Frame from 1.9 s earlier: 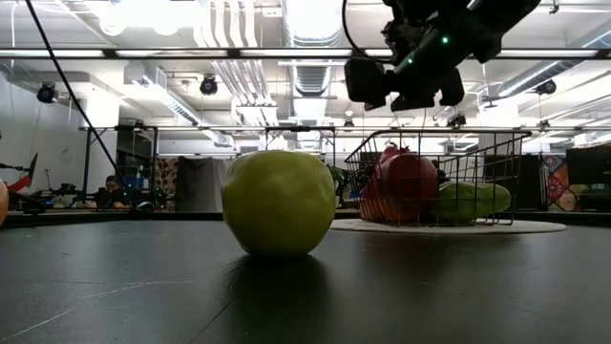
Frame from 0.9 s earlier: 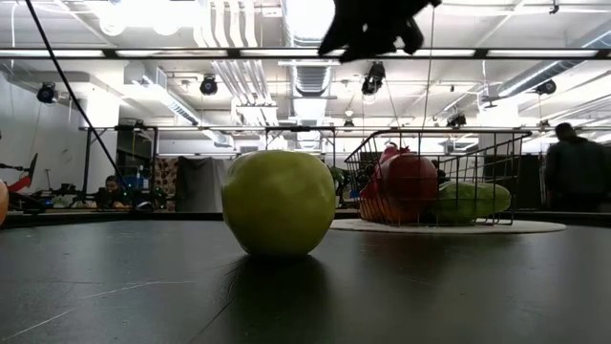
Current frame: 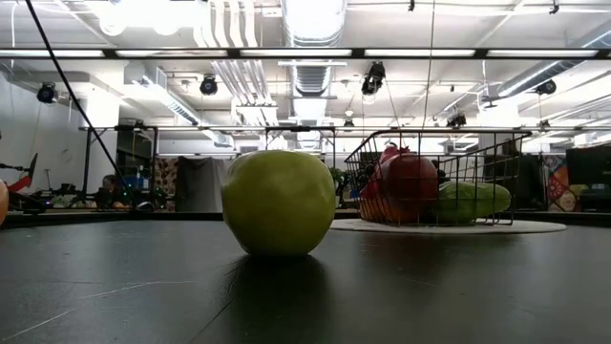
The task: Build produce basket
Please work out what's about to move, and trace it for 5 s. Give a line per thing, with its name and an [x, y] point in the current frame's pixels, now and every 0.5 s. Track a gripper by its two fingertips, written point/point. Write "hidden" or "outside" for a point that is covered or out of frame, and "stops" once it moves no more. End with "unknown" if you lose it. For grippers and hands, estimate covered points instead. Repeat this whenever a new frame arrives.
green apple: [278, 203] [278, 203] [278, 203] [278, 203] [278, 203] [279, 199] [286, 182] [292, 165] [330, 128] [387, 77] [438, 41]
left gripper: outside [232, 42]/[225, 38] [312, 102]/[303, 103] [291, 130]/[284, 128] [274, 141]/[270, 137] [269, 150]/[268, 143] [275, 151]/[279, 144] [281, 152]/[290, 145] [322, 124]/[327, 119] [387, 75]/[382, 75] [442, 44]/[429, 41]
right gripper: outside outside [435, 18]/[438, 23] [436, 31]/[440, 36] [435, 40]/[440, 45] [435, 45]/[440, 51] [439, 47]/[444, 53] [442, 49]/[447, 55] outside outside outside

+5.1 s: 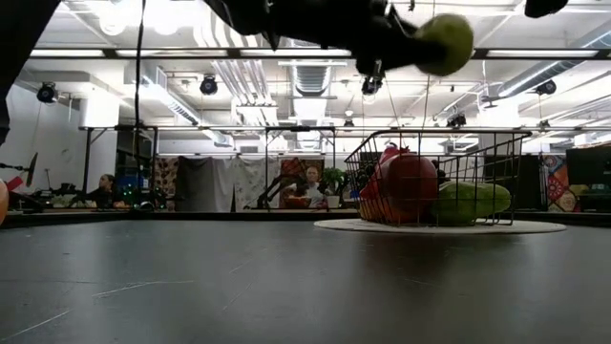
green apple: [443, 45] [418, 70] [409, 106] [403, 121] [397, 136] [397, 145] [402, 149] [407, 153] stops
left gripper: [446, 53]/[432, 42] [432, 63]/[401, 75] [424, 102]/[390, 111] [417, 117]/[383, 124] [411, 132]/[376, 136] [398, 116]/[368, 119] [380, 81]/[360, 82] [362, 45]/[352, 45] [179, 64]/[220, 29] [27, 175]/[41, 143] [0, 216]/[9, 195]

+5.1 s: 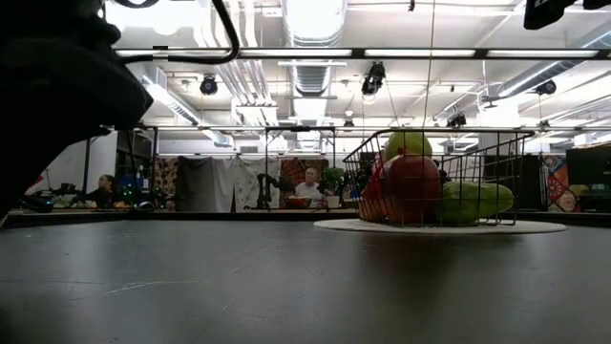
reddish-orange sweet potato: [2, 202] [59, 164] [330, 75] [354, 49] [378, 24] [387, 13] [385, 12] [394, 29] [408, 59] [434, 92] [460, 139]
left gripper: [0, 220]/[10, 201] [127, 166]/[107, 158] [368, 43]/[329, 42] outside outside outside outside outside outside outside [313, 2]/[302, 4]
right gripper: [524, 27]/[531, 31] [524, 27]/[531, 31] [519, 48]/[528, 53] [485, 34]/[491, 39] [450, 20]/[454, 26] [421, 11]/[427, 18] [396, 4]/[406, 12] [395, 21]/[406, 26] [411, 54]/[421, 54] [436, 88]/[446, 85] [455, 110]/[472, 110]

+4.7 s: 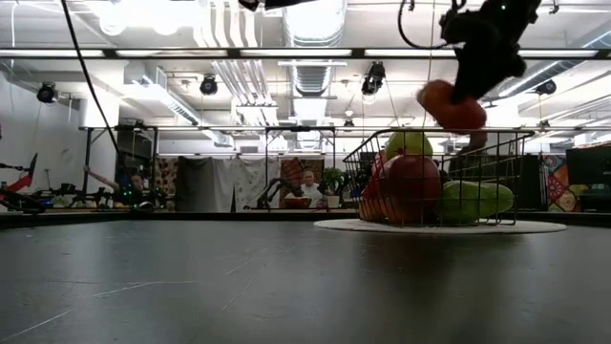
reddish-orange sweet potato: [452, 107] [466, 161] stops
left gripper: [319, 0]/[305, 1] [308, 3]/[300, 6] [287, 13]/[285, 3] [243, 24]/[238, 13] [199, 35]/[191, 23] [161, 44]/[151, 31] [156, 53]/[146, 40] [159, 69]/[149, 58] [163, 83]/[154, 76] [166, 92]/[157, 88] [168, 100]/[158, 97]
right gripper: [453, 103]/[463, 98] [457, 114]/[477, 118] [441, 84]/[458, 93] [438, 64]/[450, 72] [435, 44]/[441, 50] [437, 32]/[439, 37] [468, 31]/[469, 36] [482, 25]/[483, 30] stops

